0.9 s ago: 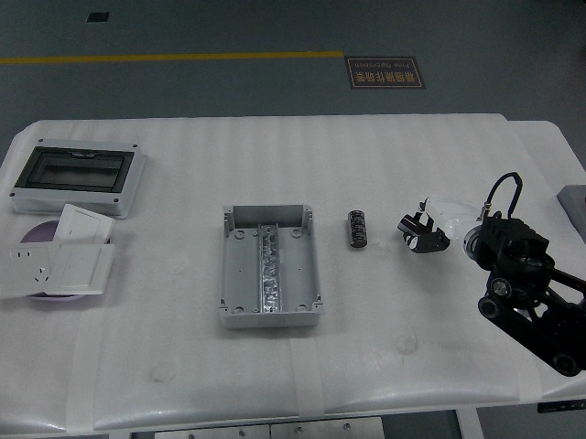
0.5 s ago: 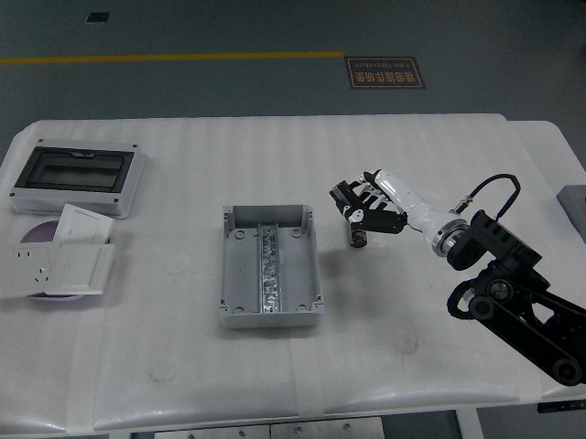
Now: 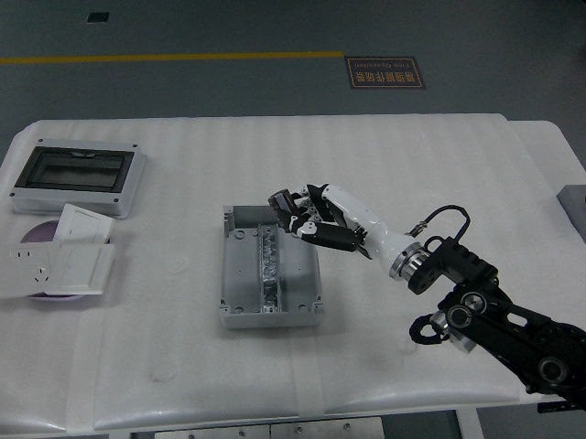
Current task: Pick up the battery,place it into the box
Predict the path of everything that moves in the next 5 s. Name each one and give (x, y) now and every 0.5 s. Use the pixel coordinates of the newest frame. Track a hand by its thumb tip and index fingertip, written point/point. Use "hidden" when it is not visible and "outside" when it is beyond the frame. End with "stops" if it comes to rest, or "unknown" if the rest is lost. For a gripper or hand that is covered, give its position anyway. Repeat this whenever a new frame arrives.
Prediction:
dark cylindrical battery: (286, 209) (282, 279) (275, 287) (270, 292) stops
dark cylindrical battery: hidden (357, 229) (357, 229) (357, 229) (357, 229) (357, 229) (357, 229) (351, 224) (314, 200) (286, 215) (284, 247)
five-fingered robot hand: (290, 222)/(293, 196) (277, 234)/(275, 207) (331, 230)/(331, 191) (363, 236)/(367, 189) (360, 253)/(354, 201) (350, 249)/(345, 197) (353, 255)/(348, 205) (345, 244)/(347, 203) (312, 222)/(311, 178) (284, 233)/(283, 183) (281, 236)/(285, 182)

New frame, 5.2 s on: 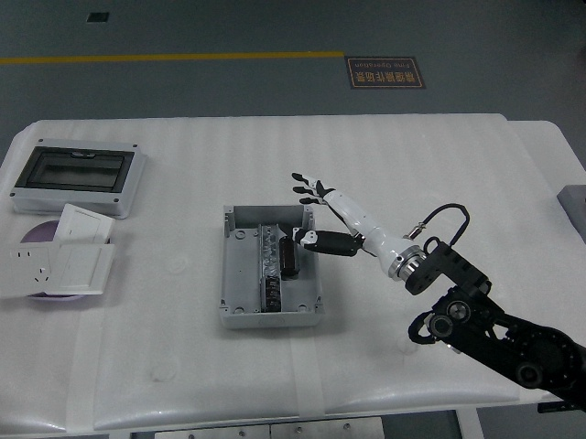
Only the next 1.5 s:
five-fingered robot hand: (286, 230)/(292, 175) (372, 123)/(394, 80) (540, 39)/(567, 11) outside

